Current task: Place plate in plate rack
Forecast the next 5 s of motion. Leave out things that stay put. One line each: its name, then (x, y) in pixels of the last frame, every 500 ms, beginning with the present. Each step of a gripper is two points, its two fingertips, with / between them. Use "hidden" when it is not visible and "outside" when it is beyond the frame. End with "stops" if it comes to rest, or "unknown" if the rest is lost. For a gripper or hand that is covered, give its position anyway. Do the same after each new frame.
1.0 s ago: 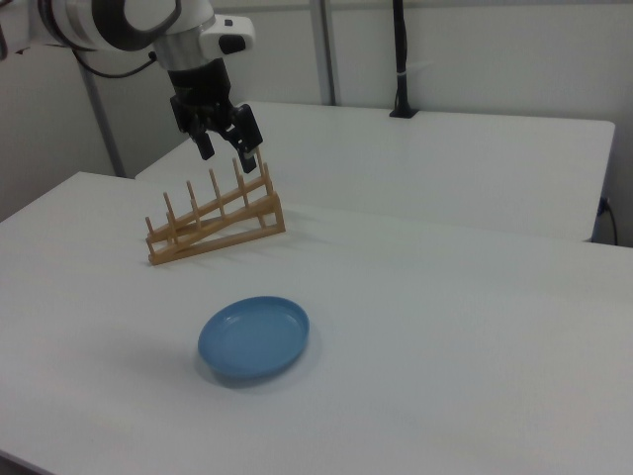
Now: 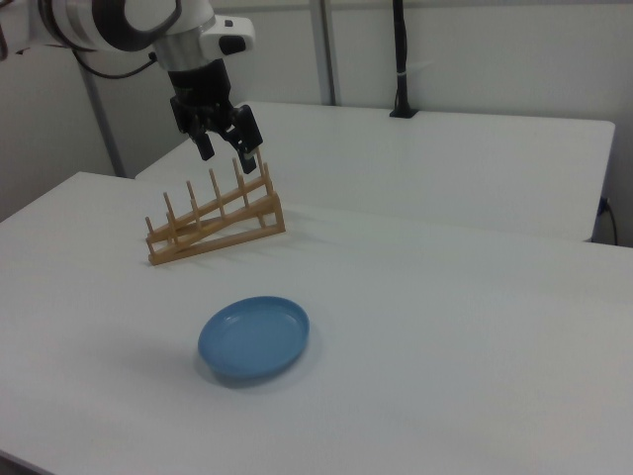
blue plate: (254, 337) (254, 337) (254, 337) (254, 337) (256, 336) (260, 334) (264, 332) (267, 302) (270, 238) (272, 174) (269, 129)
black robot gripper: (209, 157)/(248, 171) (208, 159)/(248, 172) (223, 205)/(266, 215) (240, 260)/(288, 266) (259, 296)/(301, 300) (278, 314)/(307, 318) (298, 332)/(312, 336) (306, 311)/(313, 314) (301, 242)/(308, 245) (296, 173)/(303, 176) (284, 126)/(290, 127)

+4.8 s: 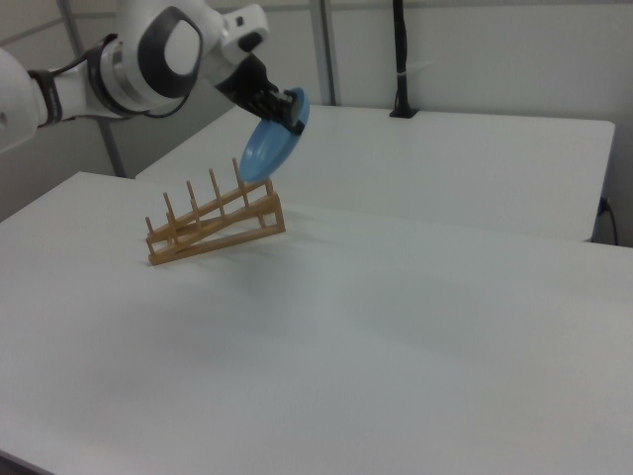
blue plate: (274, 136) (260, 120) (252, 114) (252, 121) (252, 128) (250, 133) (252, 144) (256, 158) stops
black robot gripper: (293, 132)/(300, 134) (269, 116)/(274, 118) (256, 110)/(260, 112) (257, 117)/(261, 119) (258, 124)/(262, 126) (256, 129)/(260, 131) (249, 126)/(258, 128) (240, 119)/(256, 120) (210, 127)/(226, 133) (181, 135)/(196, 147) (158, 143)/(177, 160)

